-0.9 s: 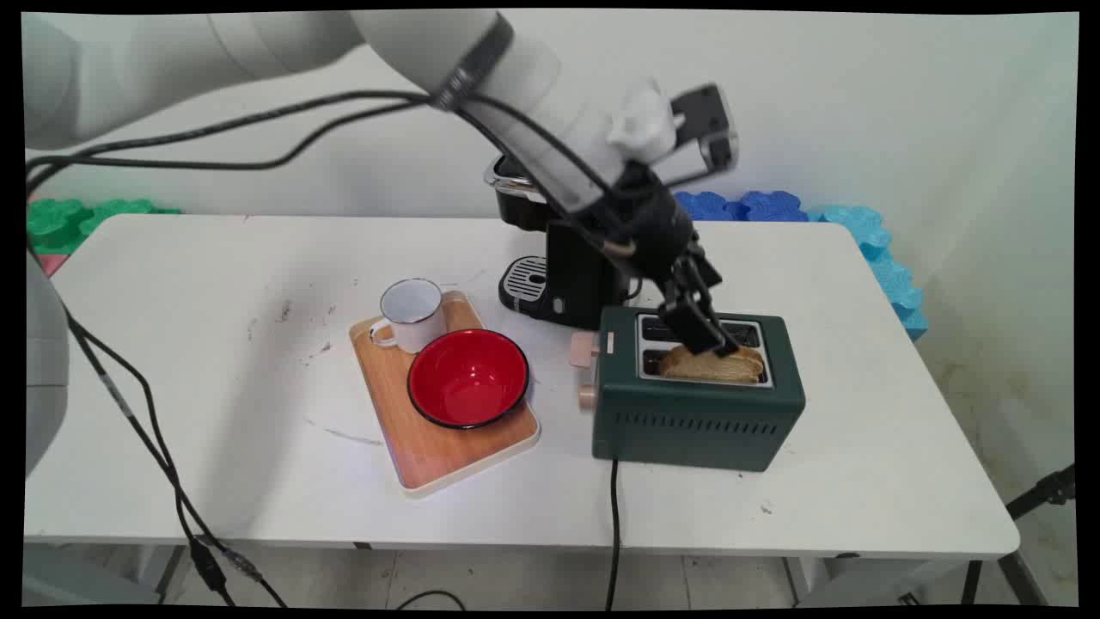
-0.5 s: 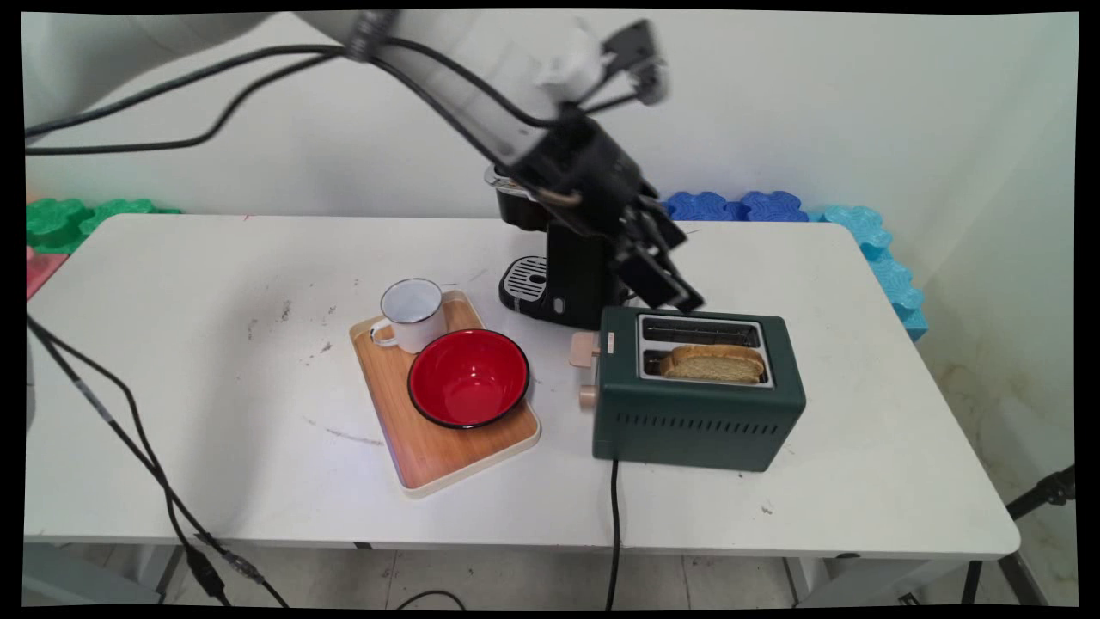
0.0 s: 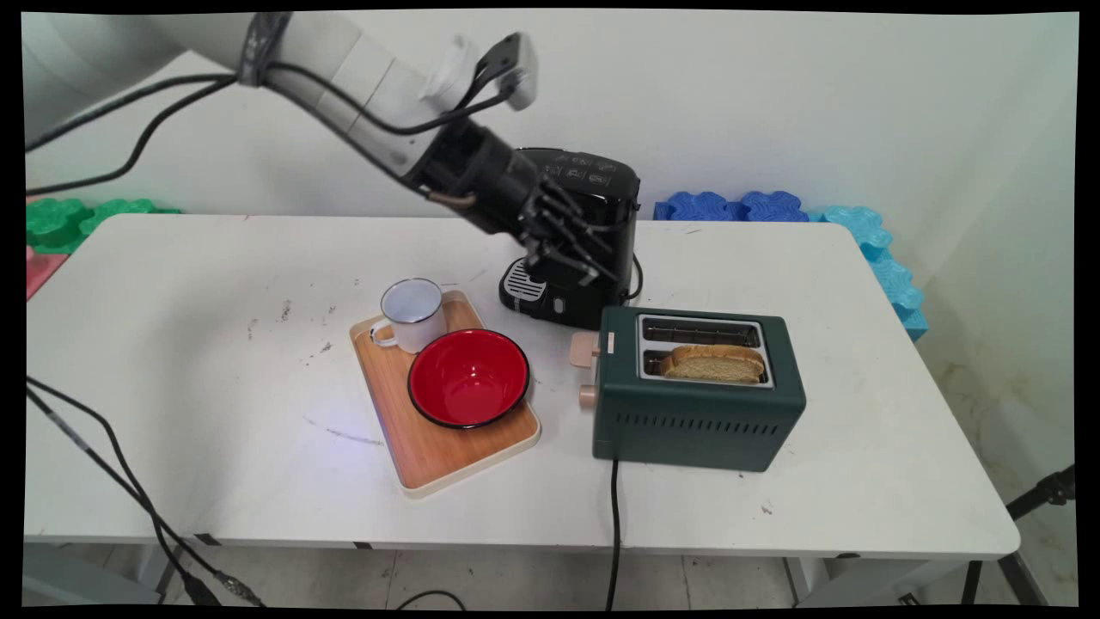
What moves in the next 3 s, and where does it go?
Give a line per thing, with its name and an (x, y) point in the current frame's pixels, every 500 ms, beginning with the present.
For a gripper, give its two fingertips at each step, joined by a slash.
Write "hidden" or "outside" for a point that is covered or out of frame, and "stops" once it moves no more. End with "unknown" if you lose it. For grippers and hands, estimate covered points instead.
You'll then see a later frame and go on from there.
black robot gripper: (584, 284)/(615, 282) (562, 306)/(585, 296) (564, 330)/(573, 322) (566, 342)/(575, 334) (578, 347)/(587, 338) (585, 354)/(594, 346) (586, 365)/(595, 356)

